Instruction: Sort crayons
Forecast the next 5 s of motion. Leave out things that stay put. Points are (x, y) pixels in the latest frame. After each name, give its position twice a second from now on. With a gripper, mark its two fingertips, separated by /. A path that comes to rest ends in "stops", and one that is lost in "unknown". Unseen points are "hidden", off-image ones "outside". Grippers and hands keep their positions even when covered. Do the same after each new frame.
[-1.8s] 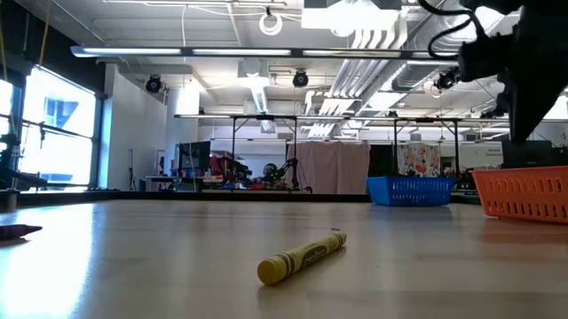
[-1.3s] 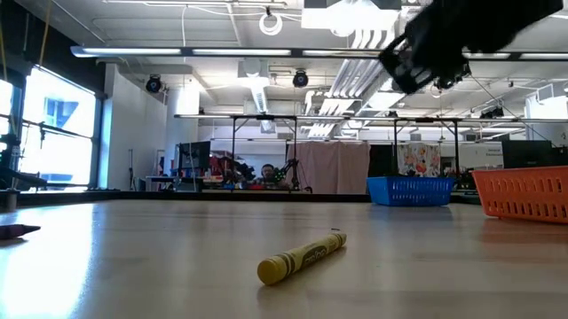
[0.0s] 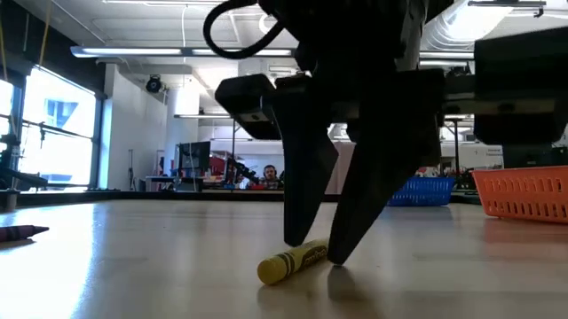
yellow crayon: (301, 258) (355, 220) (445, 156) (479, 144) (506, 135) hidden hidden hidden hidden hidden hidden
robot's left gripper: outside outside outside outside outside outside outside (20, 193)/(14, 171) (101, 126)/(95, 97) (79, 158)/(84, 143) (74, 190)/(82, 181)
robot's right gripper: (334, 240)/(303, 233) (351, 294)/(345, 294) (453, 154)/(451, 155) (428, 119)/(428, 119) (510, 147)/(510, 148) (534, 164)/(535, 167) (446, 83)/(444, 96) outside outside stops

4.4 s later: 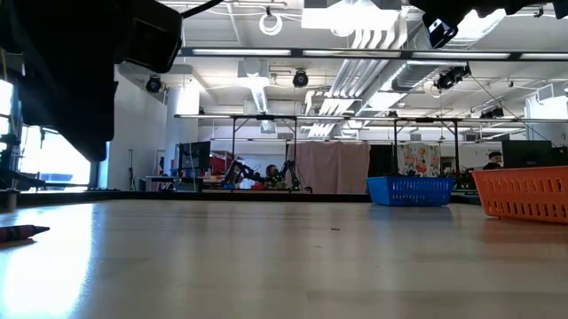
purple crayon: (20, 233) (17, 233) (15, 233) (13, 232) (11, 231) (24, 183) (41, 109) hidden hidden hidden hidden
robot's left gripper: (97, 153)/(101, 136) (91, 174)/(98, 164) (6, 233)/(13, 227) outside outside outside outside outside outside (172, 26)/(159, 24) (213, 48)/(207, 51)

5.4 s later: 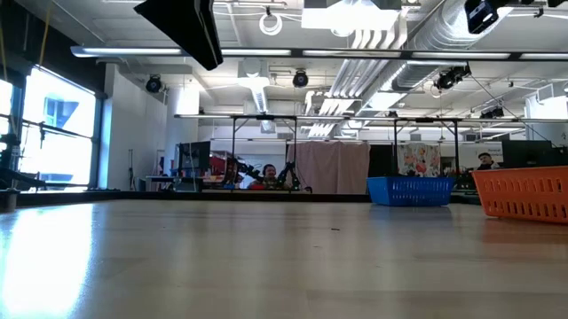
robot's left gripper: (221, 61)/(217, 65) (222, 69)/(218, 73) (222, 69)/(218, 73) (274, 51)/(269, 54) (294, 68)/(289, 70) (250, 88)/(247, 88) (202, 107)/(204, 105) (172, 119)/(176, 113) (157, 132)/(161, 126) (157, 121)/(160, 114) (155, 95)/(156, 86)
robot's right gripper: outside (491, 17)/(476, 29) (492, 51)/(477, 61) stops

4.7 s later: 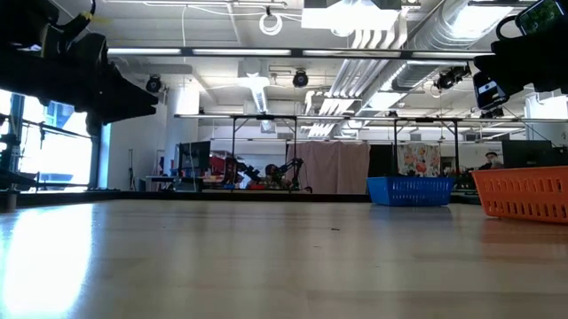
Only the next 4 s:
robot's left gripper: (157, 109)/(159, 102) (154, 91)/(155, 82) stops

